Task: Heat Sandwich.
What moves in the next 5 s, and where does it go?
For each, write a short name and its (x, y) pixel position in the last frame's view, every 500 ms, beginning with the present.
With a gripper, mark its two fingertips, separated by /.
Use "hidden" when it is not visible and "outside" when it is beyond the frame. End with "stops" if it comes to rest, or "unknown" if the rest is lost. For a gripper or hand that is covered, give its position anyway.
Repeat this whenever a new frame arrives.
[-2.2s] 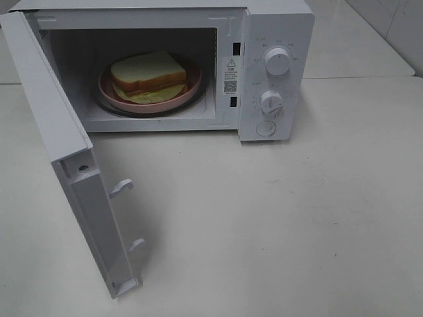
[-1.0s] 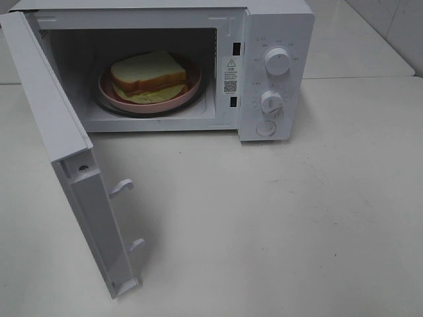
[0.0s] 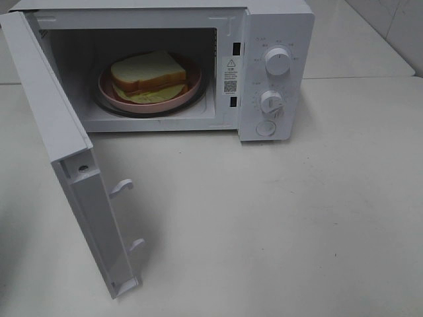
white microwave door: (65, 147) (65, 147) (66, 146) (90, 131) (132, 94) (135, 84) (135, 80) stops
left gripper: outside outside outside (42, 87)/(44, 94) (95, 72)/(97, 79) (138, 64)/(140, 70) (179, 66)/(182, 71) (201, 66)/(204, 70) (203, 68)/(206, 72) (185, 70)/(188, 75) (184, 115)/(189, 120)

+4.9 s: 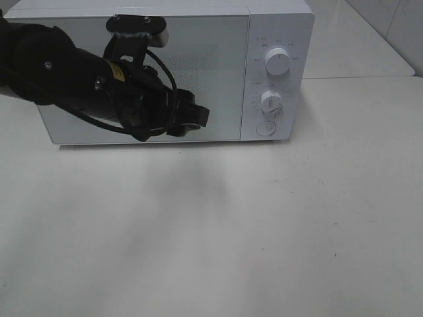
left gripper: (190, 95)/(194, 100) (163, 197)/(169, 198) (77, 182)/(83, 179) outside outside outside outside outside outside outside outside

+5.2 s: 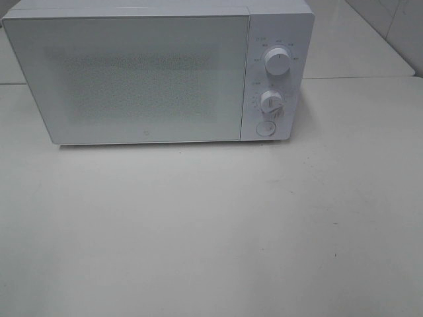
right gripper: outside outside outside outside (393, 69)/(395, 61) (348, 77)/(350, 70) (305, 94)/(308, 88) (276, 105)/(280, 100) (263, 110)/(274, 107) (257, 106)/(281, 104) (251, 102)/(287, 100)

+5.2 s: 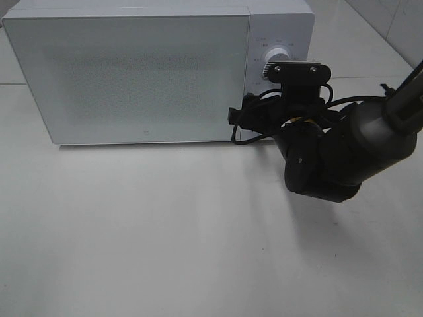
right gripper: (249, 100)/(290, 99) (256, 101)/(285, 101) (261, 101)/(282, 102) (262, 98)/(280, 105) (265, 94)/(278, 109) (270, 92)/(272, 111) (273, 92)/(269, 112) (273, 92)/(269, 112) (274, 84)/(267, 126) (273, 85)/(272, 135) (262, 90)/(260, 122)

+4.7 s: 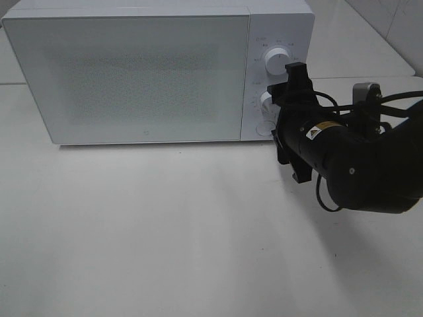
right gripper: (272, 90)/(275, 135) (254, 90)/(250, 113) (276, 156)/(281, 143) (323, 195)/(320, 184) (395, 219)/(391, 209) outside outside outside outside outside outside

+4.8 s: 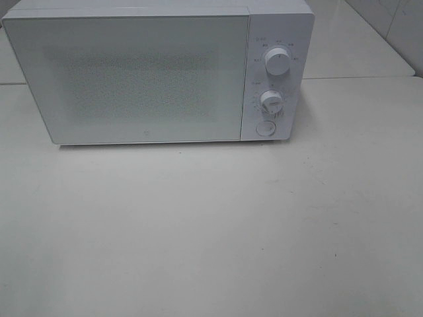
right gripper: outside outside (409, 99)/(411, 89) (386, 101)/(389, 91) (348, 104)/(351, 96) (311, 108)/(314, 101) (291, 111)/(296, 106) (285, 115)/(290, 113) (278, 119)/(285, 120) (278, 130)/(281, 142) (282, 141)/(282, 156)

